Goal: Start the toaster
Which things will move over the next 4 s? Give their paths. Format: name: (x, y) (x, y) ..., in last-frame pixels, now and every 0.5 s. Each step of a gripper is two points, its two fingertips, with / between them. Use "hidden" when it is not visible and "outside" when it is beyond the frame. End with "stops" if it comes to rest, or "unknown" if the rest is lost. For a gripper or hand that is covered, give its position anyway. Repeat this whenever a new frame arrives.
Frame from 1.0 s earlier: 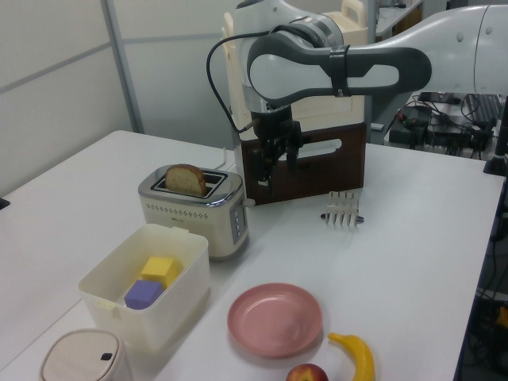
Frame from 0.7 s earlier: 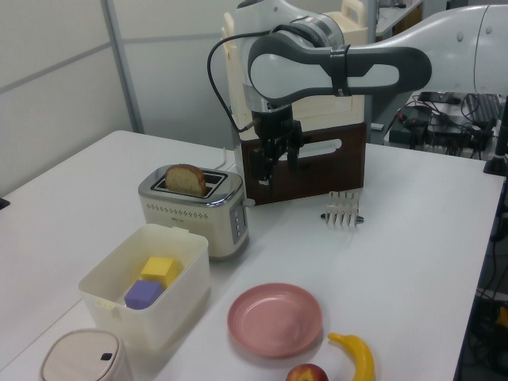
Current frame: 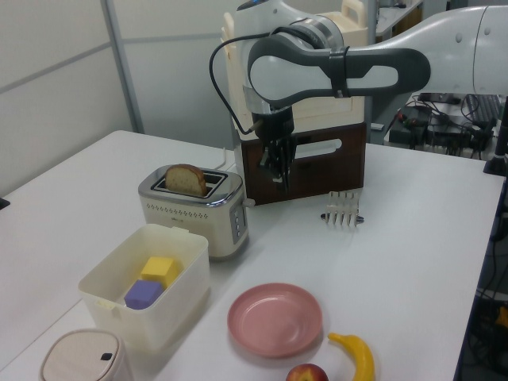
bread slice: (186, 183) (186, 183) (186, 183) (186, 189) (187, 200) (187, 199) (186, 184) stops
toaster lever: (249, 202) (249, 202) (249, 202) (249, 208) (251, 223) (251, 221) (249, 204) stops
gripper: (285, 185)/(281, 189) (267, 188)/(267, 188) (261, 186)/(260, 186) (249, 203)/(249, 203) (251, 219)/(251, 219) (251, 217)/(251, 217) (255, 199)/(254, 199) (266, 194)/(265, 195) (287, 176)/(276, 189)

